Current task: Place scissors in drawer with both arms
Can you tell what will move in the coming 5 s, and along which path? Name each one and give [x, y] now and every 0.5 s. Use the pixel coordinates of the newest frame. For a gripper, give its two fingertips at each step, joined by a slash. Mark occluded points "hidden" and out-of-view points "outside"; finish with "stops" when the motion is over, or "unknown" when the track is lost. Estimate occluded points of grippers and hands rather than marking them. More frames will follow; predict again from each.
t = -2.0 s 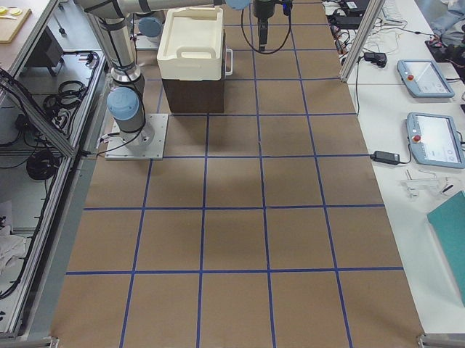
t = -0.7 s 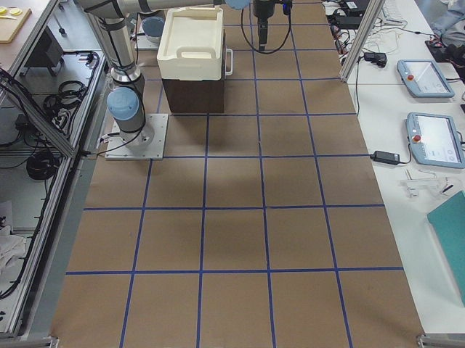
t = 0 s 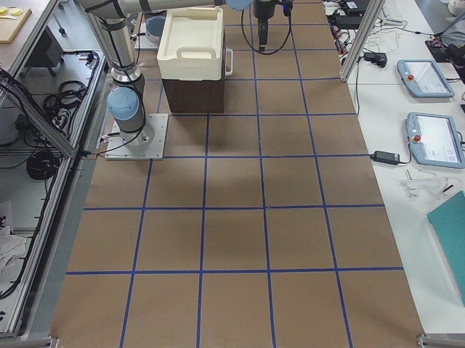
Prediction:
robot's left gripper: outside outside outside [262, 2]/[249, 3] [263, 8]/[250, 8] [263, 11]/[250, 11] [263, 12]/[250, 12] [263, 13]/[251, 13] [261, 14]/[255, 13] [263, 11]/[257, 11] [265, 7]/[260, 7]
robot's right gripper: [261, 38]/[262, 51] [261, 38]/[262, 51] [259, 40]/[263, 53] [256, 36]/[262, 51] [255, 34]/[263, 50] [262, 45]/[274, 56] [259, 47]/[273, 57] [251, 50]/[267, 59] [243, 53]/[261, 60] [235, 56]/[252, 63] [231, 56]/[247, 63]

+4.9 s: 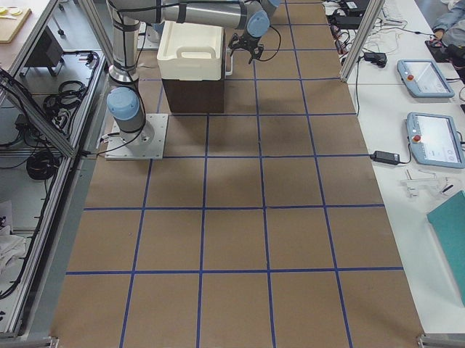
wooden drawer with white handle: [209, 65] [209, 65] [209, 65] [209, 65] [209, 65] [209, 65] [209, 65] [209, 65] [210, 65] [214, 65] [219, 65]
robot's right gripper: [232, 56]/[249, 63] [228, 58]/[245, 65] [227, 59]/[243, 67] [228, 59]/[244, 66] [228, 60]/[244, 68] [228, 60]/[244, 68] [229, 62]/[245, 69] [230, 63]/[246, 70] [231, 63]/[247, 69] [235, 62]/[252, 68] [242, 63]/[259, 66]

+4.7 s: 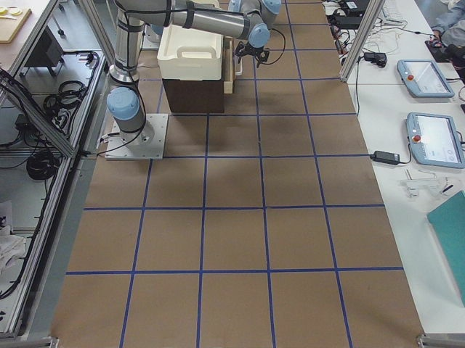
wooden drawer with white handle: [217, 65] [221, 65] [224, 65] [228, 65] [233, 66] [239, 66] [241, 66] stops
robot's right gripper: [239, 63]/[256, 67] [244, 64]/[261, 66] [248, 66]/[265, 67] [252, 64]/[269, 65] [257, 65]/[274, 66] [262, 65]/[279, 66] [266, 64]/[283, 65] [267, 62]/[285, 62] [269, 53]/[288, 56] [273, 45]/[291, 52] [274, 41]/[289, 52]

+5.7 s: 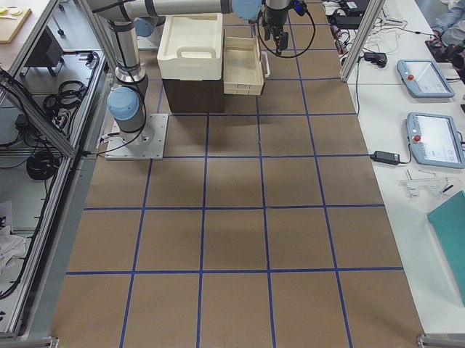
orange-handled scissors: [252, 20] [246, 33] [245, 42] [244, 49] [243, 57] stops
robot's left gripper: [255, 27]/[248, 27] [249, 38]/[242, 38] [246, 47]/[238, 47] [246, 55]/[239, 55] [249, 54]/[237, 53] [251, 40]/[238, 42] [253, 14]/[242, 20] outside outside outside outside
robot's right gripper: [266, 41]/[276, 56] [265, 39]/[273, 54] [263, 40]/[271, 56] [263, 47]/[270, 63] [263, 48]/[270, 63] [263, 49]/[268, 64] [264, 43]/[265, 59] stops

